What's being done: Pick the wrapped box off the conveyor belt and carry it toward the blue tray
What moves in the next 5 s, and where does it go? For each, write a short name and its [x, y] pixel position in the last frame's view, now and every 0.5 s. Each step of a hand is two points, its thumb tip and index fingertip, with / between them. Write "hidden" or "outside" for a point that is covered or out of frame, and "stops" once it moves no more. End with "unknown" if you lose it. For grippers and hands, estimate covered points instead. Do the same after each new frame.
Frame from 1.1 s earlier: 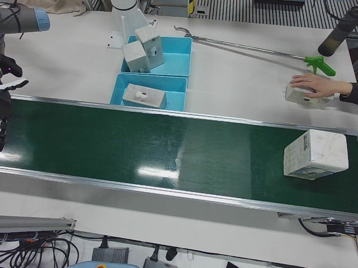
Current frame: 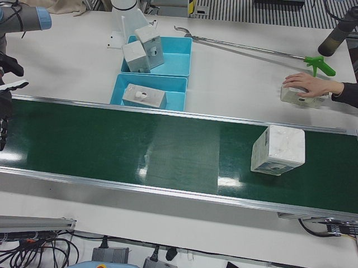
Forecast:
plastic-wrapped white box: [277, 150] [257, 148] [237, 146] [217, 143] [198, 141] [185, 140] [160, 137] [142, 135] [125, 133] [108, 131] [91, 129]
small white printed box: [304, 93] [307, 90] [310, 87] stops
human hand on the right: [297, 94]/[283, 86] [310, 93]/[305, 83] [323, 91]/[326, 80] [315, 87]/[314, 81] [308, 84]/[304, 82] [307, 84]/[303, 82] [308, 80]/[303, 80] stops

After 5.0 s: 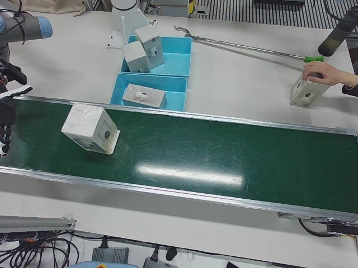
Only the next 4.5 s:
plastic-wrapped white box: [91, 129] [76, 127] [62, 125] [50, 124] [31, 121] [27, 116] [23, 111] [31, 78] [69, 63] [116, 54]
left five-fingered robot hand: [31, 88]/[4, 155] [31, 90]/[4, 155] [31, 92]/[3, 156] [31, 93]/[3, 156] [30, 94]/[6, 154] [25, 93]/[17, 145] [20, 92]/[29, 136] [24, 56]/[43, 105] [62, 43]/[83, 91] [109, 35]/[129, 82]

